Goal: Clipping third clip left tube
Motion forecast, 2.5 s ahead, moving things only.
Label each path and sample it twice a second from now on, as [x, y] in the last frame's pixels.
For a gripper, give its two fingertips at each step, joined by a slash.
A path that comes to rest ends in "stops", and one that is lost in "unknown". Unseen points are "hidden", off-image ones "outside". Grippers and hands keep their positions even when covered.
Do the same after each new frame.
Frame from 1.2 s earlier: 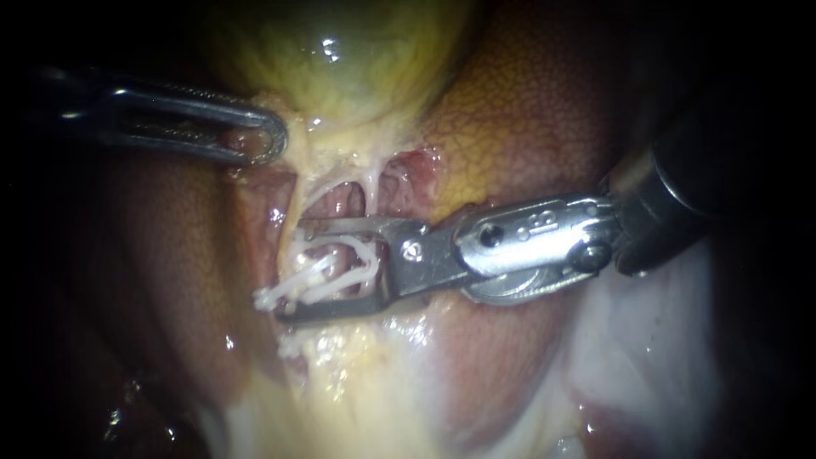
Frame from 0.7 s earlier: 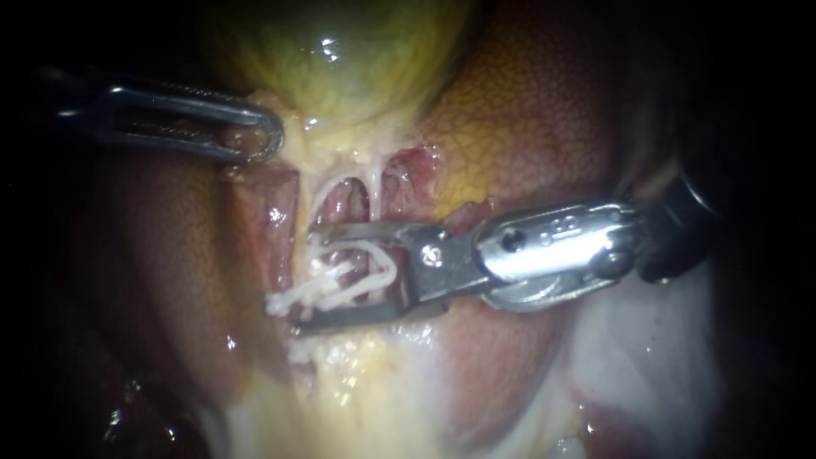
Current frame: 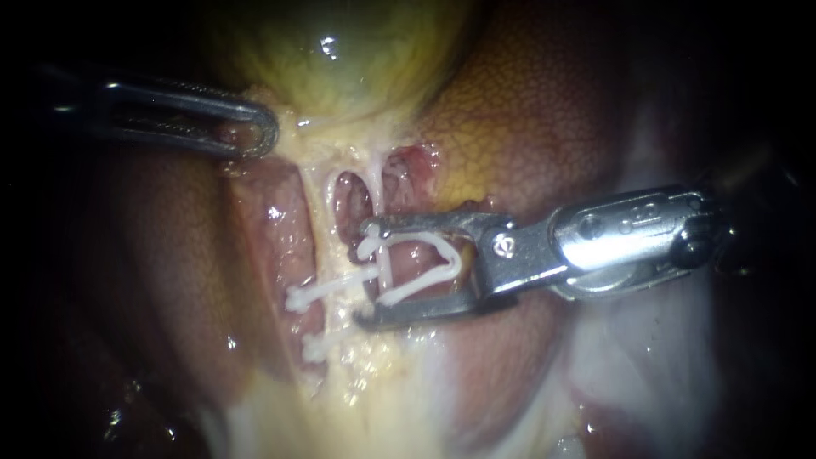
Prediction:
white surgical clip: [412, 264] [400, 259] [378, 249] [355, 239] [328, 231] [318, 214]
right gripper: [362, 227]/[356, 317] [356, 223]/[347, 310] [328, 218]/[327, 297] [301, 214]/[306, 284] [267, 207]/[279, 281] [258, 195]/[268, 247]

